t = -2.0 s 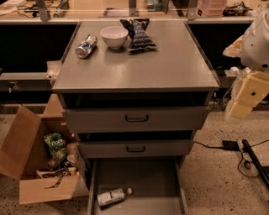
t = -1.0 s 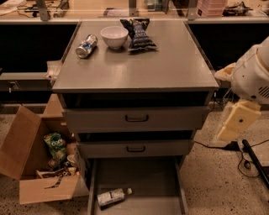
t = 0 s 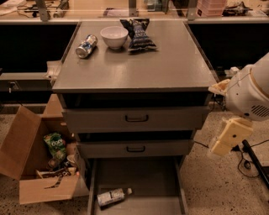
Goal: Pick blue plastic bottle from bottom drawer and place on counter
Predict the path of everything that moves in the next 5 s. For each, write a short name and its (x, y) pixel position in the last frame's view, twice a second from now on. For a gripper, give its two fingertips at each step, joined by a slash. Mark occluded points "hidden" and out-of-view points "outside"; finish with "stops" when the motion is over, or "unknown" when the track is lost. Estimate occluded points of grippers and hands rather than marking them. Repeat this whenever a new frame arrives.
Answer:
robot gripper: (209, 89)/(212, 156) (214, 94)/(221, 162) (216, 97)/(224, 164) (203, 104)/(209, 169) (182, 115)/(188, 176) (166, 127)/(172, 184) (151, 139)/(156, 192) (144, 146)/(150, 195) (136, 152)/(144, 198) (127, 159)/(136, 202) (117, 167)/(124, 207)

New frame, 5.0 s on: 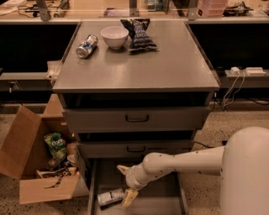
clear plastic bottle with blue-white label: (114, 197) (114, 197) (114, 197) (114, 197) (114, 197) (114, 197) (114, 197) (113, 191) (117, 188) (120, 186) (119, 183)
robot gripper: (117, 167)/(124, 207) (112, 171)/(118, 210) (112, 171)/(116, 210) (114, 173)/(114, 209) (114, 174)/(113, 208) (114, 177)/(112, 207) (113, 183)/(111, 206) (114, 182)/(111, 198) (117, 179)/(115, 195) (119, 177)/(118, 195) (118, 173)/(117, 192)

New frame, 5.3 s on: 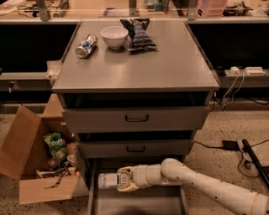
clear plastic bottle with blue-white label: (119, 180) (118, 175) (116, 169) (115, 160) (116, 144) (117, 128) (118, 115) (117, 102) (115, 80) (110, 59) (102, 51)
robot gripper: (118, 170)/(117, 189) (116, 164)/(116, 184) (115, 158)/(116, 179) (114, 148)/(116, 171) (116, 132)/(117, 155) (117, 115)/(119, 140) (118, 101)/(119, 127) (119, 88)/(119, 114) (116, 67)/(115, 93) (111, 47)/(109, 72) (105, 41)/(100, 63)

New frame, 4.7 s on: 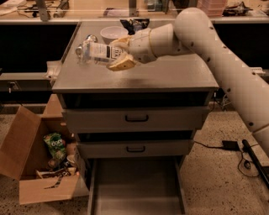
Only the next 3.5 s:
clear plastic bottle with blue-white label: (108, 55) (99, 51) (91, 51) (91, 55) (95, 59) (97, 61) (99, 63) (100, 64)
robot gripper: (110, 44)/(107, 67) (102, 41)/(98, 63) (94, 42)/(89, 61) (94, 46)/(88, 65) (98, 50)/(92, 68) (101, 49)/(93, 72) (103, 48)/(95, 76) (106, 42)/(98, 79)

